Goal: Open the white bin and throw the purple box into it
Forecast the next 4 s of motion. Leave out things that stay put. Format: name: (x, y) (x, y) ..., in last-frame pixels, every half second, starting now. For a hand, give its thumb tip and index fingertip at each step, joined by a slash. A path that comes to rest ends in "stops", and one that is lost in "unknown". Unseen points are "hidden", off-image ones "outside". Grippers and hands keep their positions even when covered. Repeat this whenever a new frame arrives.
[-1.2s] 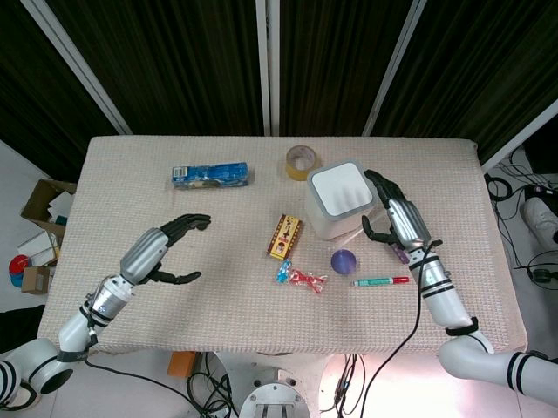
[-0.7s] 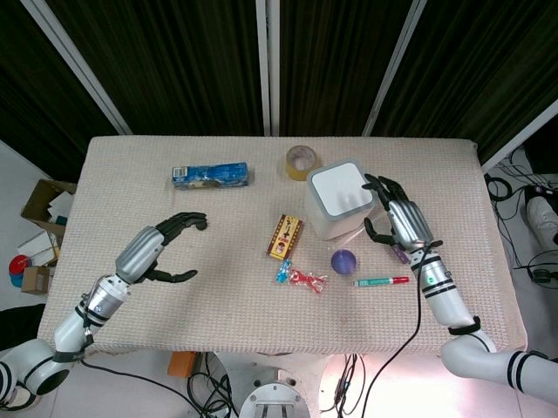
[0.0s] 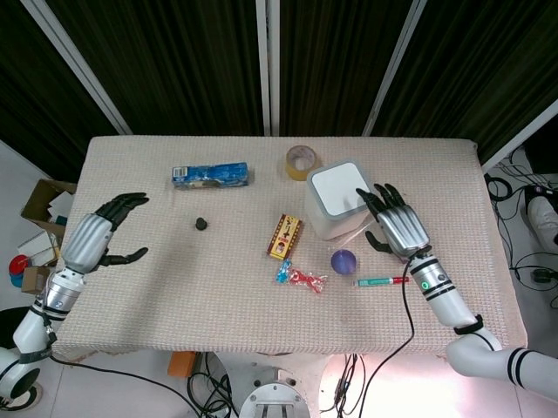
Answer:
purple box: (409, 245) hidden (409, 245) (409, 245) (408, 245) (398, 224) (382, 201) (350, 192) (336, 199)
left robot hand: (147, 249)/(148, 199) (124, 253)/(123, 206) (119, 257)/(117, 210) (119, 261)/(117, 214) (119, 263)/(115, 215) (120, 263)/(114, 216) (119, 263)/(113, 215) (114, 261)/(107, 214) (112, 262)/(104, 214)
right robot hand: (366, 232)/(357, 189) (373, 233)/(364, 190) (405, 238)/(400, 192) (425, 267)/(413, 228) (410, 262)/(397, 224) (398, 242)/(388, 204) (381, 220)/(375, 183) (352, 210)/(346, 171) (347, 212)/(344, 160)

